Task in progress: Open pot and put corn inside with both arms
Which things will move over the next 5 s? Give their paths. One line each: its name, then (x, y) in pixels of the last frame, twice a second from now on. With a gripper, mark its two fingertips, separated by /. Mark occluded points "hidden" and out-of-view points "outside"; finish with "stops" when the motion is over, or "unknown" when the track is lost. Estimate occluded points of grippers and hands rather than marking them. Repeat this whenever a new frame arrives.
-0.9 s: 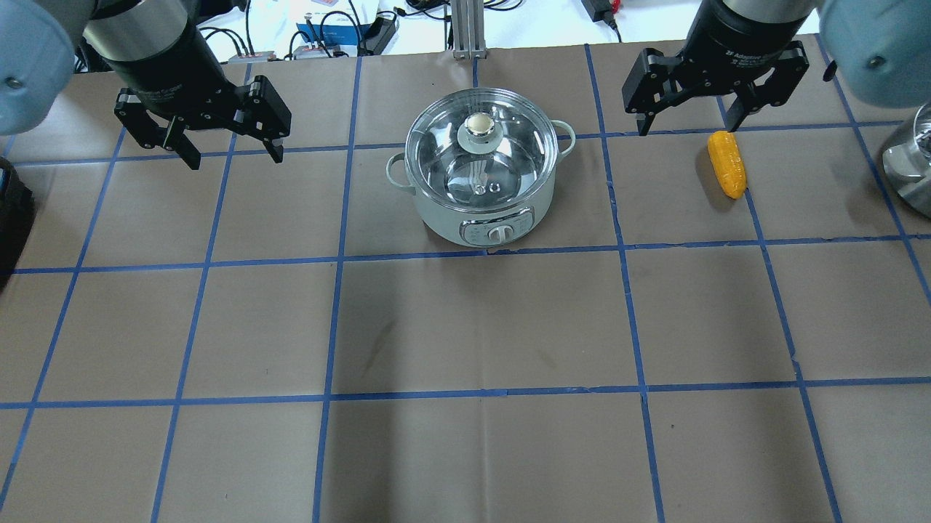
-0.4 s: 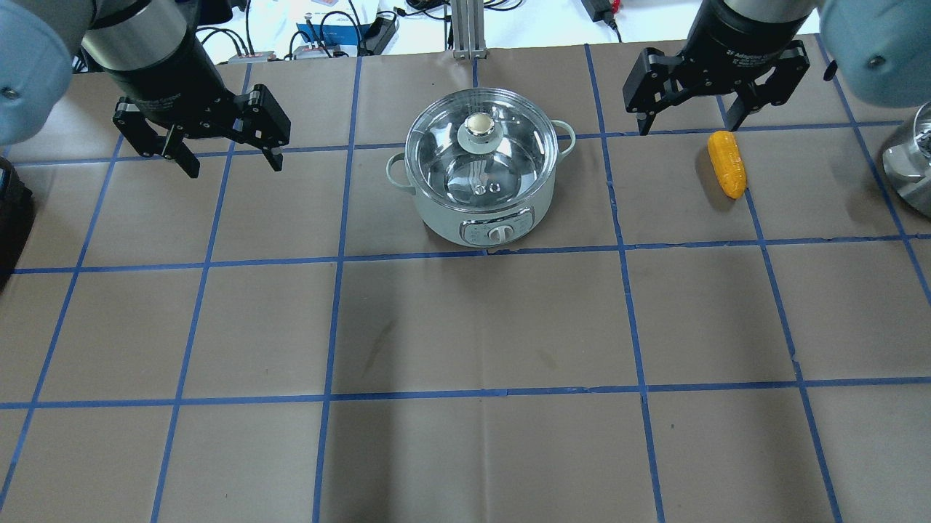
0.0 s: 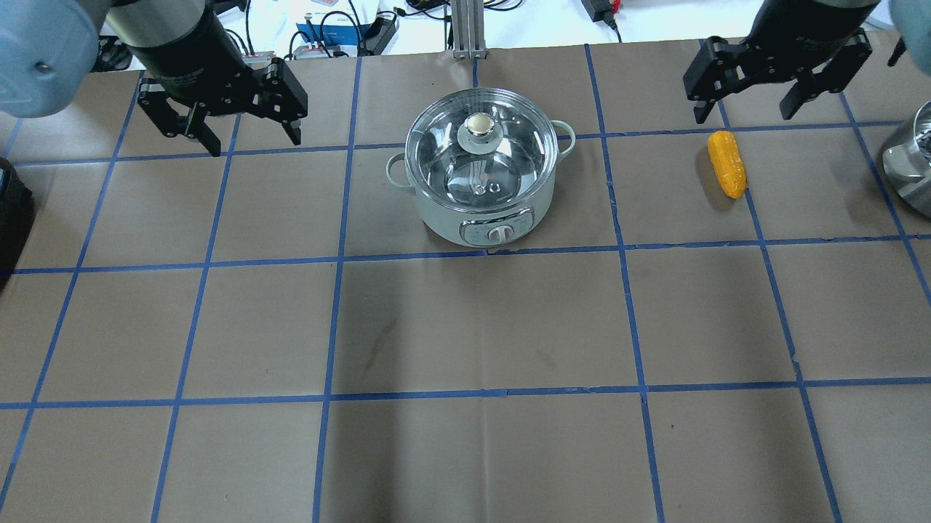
glass pot lid: (482, 147) (482, 147) (482, 147) (482, 147) (482, 147) (481, 149) (439, 136) (397, 133) (353, 159) (308, 185) (279, 202)
yellow corn cob: (726, 164) (726, 164) (726, 164) (726, 164) (730, 161) (748, 148) (690, 130) (632, 122) (577, 138) (521, 155) (484, 164)
robot's left gripper: (224, 152)/(297, 141) (364, 119)/(427, 104) (435, 126)/(492, 109) (454, 135)/(508, 117) (457, 137)/(508, 122) (464, 136)/(499, 126) (460, 129)/(490, 121) (350, 105)/(381, 99) (261, 143)/(289, 140) (260, 177)/(286, 174) (245, 182)/(290, 176)
robot's right gripper: (699, 117)/(778, 113) (746, 125)/(805, 117) (711, 153)/(756, 148) (705, 165)/(737, 162) (716, 161)/(736, 159) (732, 144)/(753, 142) (688, 117)/(712, 115) (588, 118)/(611, 117) (484, 141)/(505, 140) (473, 164)/(494, 163) (480, 136)/(528, 135)

